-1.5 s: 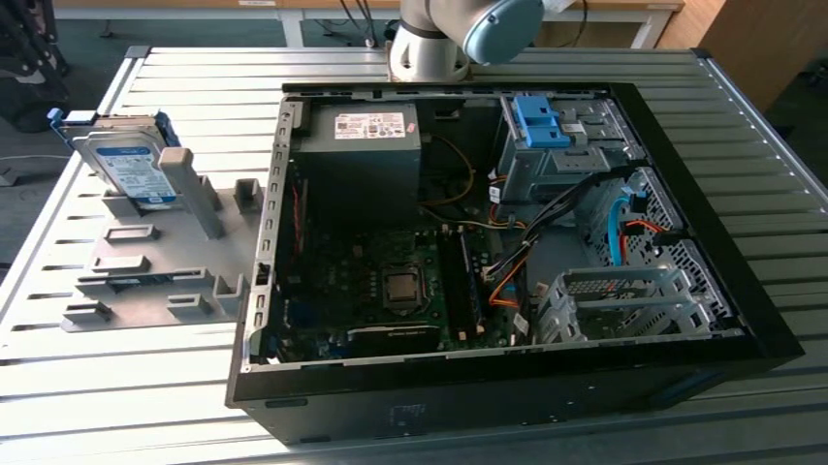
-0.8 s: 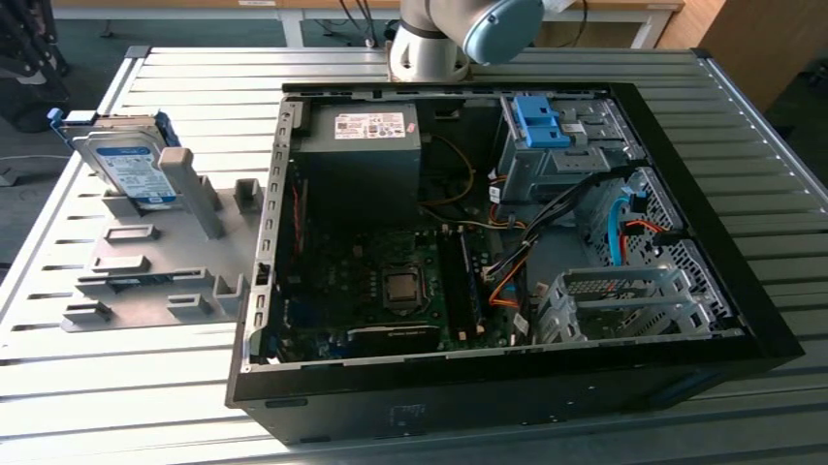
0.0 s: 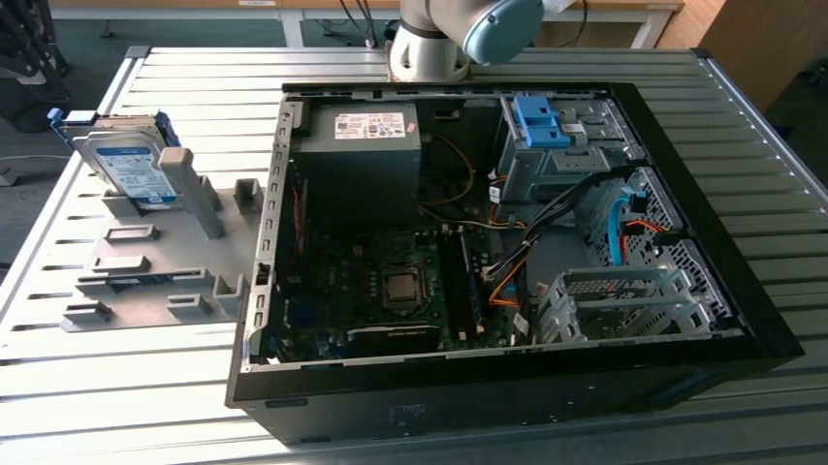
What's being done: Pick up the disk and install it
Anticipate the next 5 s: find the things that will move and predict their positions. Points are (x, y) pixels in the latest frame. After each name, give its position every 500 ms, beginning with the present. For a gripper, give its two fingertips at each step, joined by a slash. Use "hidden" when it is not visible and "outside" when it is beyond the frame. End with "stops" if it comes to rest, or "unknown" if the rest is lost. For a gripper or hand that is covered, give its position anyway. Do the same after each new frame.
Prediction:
gripper: (66, 104)/(66, 104) (66, 104)/(66, 104) (66, 103)/(65, 105) (70, 97)/(62, 111) (72, 91)/(58, 116) (73, 87)/(55, 118) (73, 87)/(55, 118) (73, 87)/(55, 118) (73, 87)/(55, 118) (73, 87)/(55, 118) (75, 85)/(53, 124)

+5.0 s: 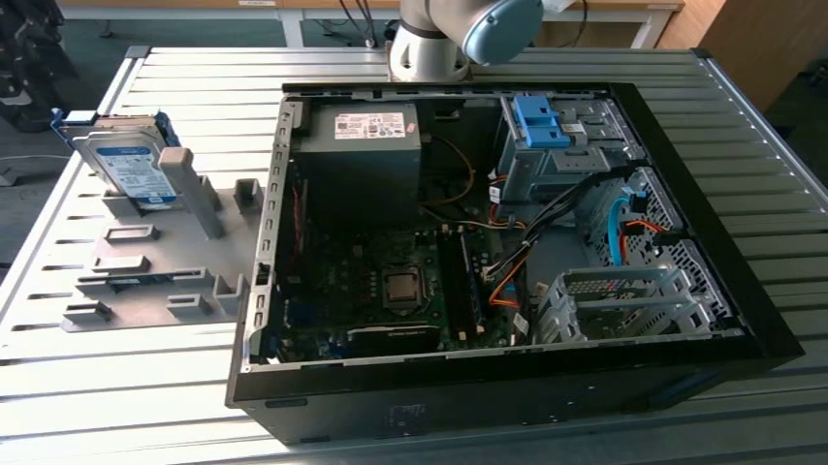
gripper: (75, 85)/(53, 124) (77, 92)/(55, 130) (83, 98)/(63, 137) (88, 105)/(68, 143) (92, 112)/(74, 147) (93, 113)/(77, 146) (96, 117)/(80, 149) stops

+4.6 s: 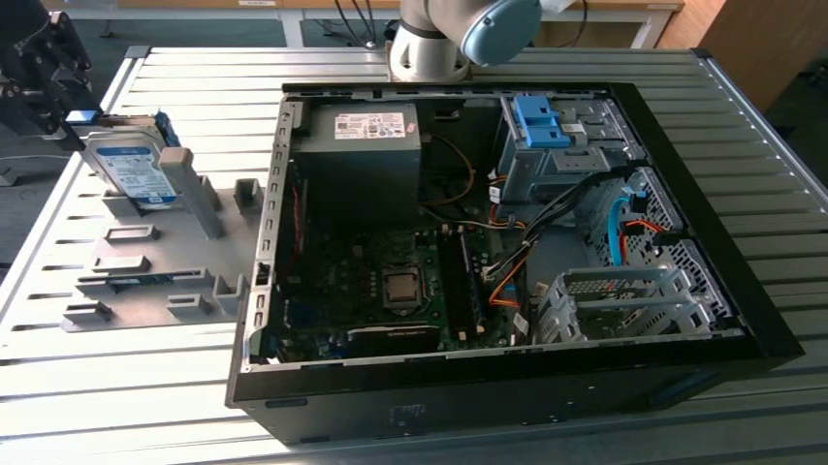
gripper: (99, 122)/(83, 154) (99, 123)/(84, 154) (100, 125)/(86, 153) (102, 128)/(88, 156) (102, 132)/(91, 155) (101, 135)/(93, 153) stops

